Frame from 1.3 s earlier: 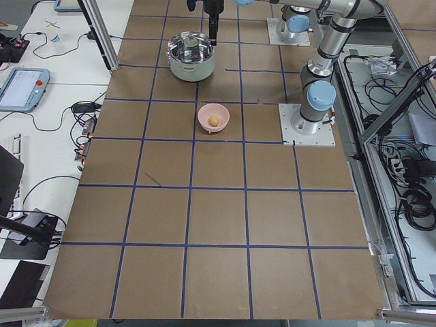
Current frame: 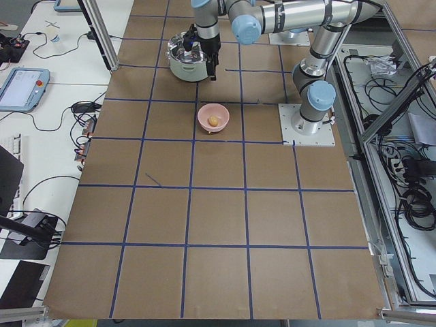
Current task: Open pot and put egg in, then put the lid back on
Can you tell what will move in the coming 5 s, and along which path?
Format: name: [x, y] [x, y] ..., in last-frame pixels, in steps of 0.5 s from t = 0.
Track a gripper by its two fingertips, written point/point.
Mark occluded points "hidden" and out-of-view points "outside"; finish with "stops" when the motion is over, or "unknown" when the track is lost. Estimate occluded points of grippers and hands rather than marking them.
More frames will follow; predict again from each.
robot's left gripper: [214, 82]/[217, 67] [211, 112]/[214, 97] [208, 123]/[213, 109] [210, 125]/[216, 111] [209, 124]/[215, 110] [208, 125]/[214, 111] [209, 126]/[215, 112] [209, 127]/[215, 113] [209, 127]/[214, 114] stops

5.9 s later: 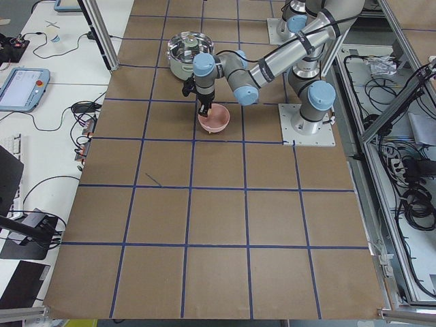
brown egg: [206, 112] [206, 93] [207, 76] [208, 62] [208, 48] [208, 47] [208, 47] [208, 47] [206, 46] [200, 44] [193, 42]
glass pot lid: [190, 46] [190, 46] [190, 46] [190, 46] [190, 46] [190, 46] [190, 45] [188, 39] [187, 35] hidden hidden
robot's left gripper: [206, 116]/[209, 109] [208, 100]/[210, 92] [211, 69]/[212, 61] [212, 54]/[214, 48] [212, 52]/[214, 46] [212, 52]/[214, 45] [212, 52]/[215, 45] [213, 52]/[215, 45] [213, 52]/[215, 45] [211, 52]/[214, 46] [197, 47]/[199, 41]
robot's right gripper: [205, 0]/outside outside [187, 1]/outside [184, 24]/[186, 15] [189, 40]/[191, 31] [189, 45]/[190, 35] [189, 45]/[190, 36] [188, 42]/[188, 36] [185, 25]/[186, 20] outside outside

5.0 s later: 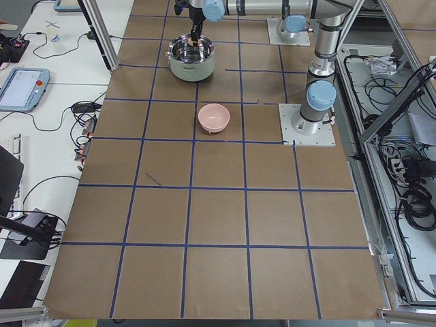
brown egg: [193, 42] [194, 45] [194, 48] [195, 51] [195, 54] [195, 57] stops
glass pot lid: hidden hidden hidden hidden hidden hidden [190, 27] [191, 39] [191, 45] stops
robot's left gripper: [197, 47]/[199, 41] [190, 49]/[193, 43] [193, 54]/[197, 48] [193, 54]/[198, 46] [205, 47]/[211, 35] [213, 52]/[218, 41] [213, 51]/[217, 39] [217, 50]/[221, 38] [218, 49]/[222, 36] [221, 50]/[223, 36] [215, 50]/[218, 36]
robot's right gripper: outside outside outside outside outside [192, 7]/[194, 3] [187, 25]/[189, 20] [188, 38]/[189, 33] [190, 42]/[192, 37] stops

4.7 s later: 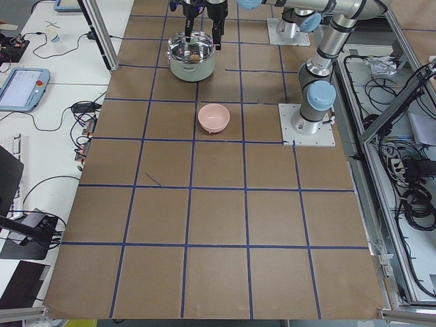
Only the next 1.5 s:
robot's right gripper: [188, 42]/[190, 37] [188, 42]/[190, 35] [184, 33]/[186, 24] outside

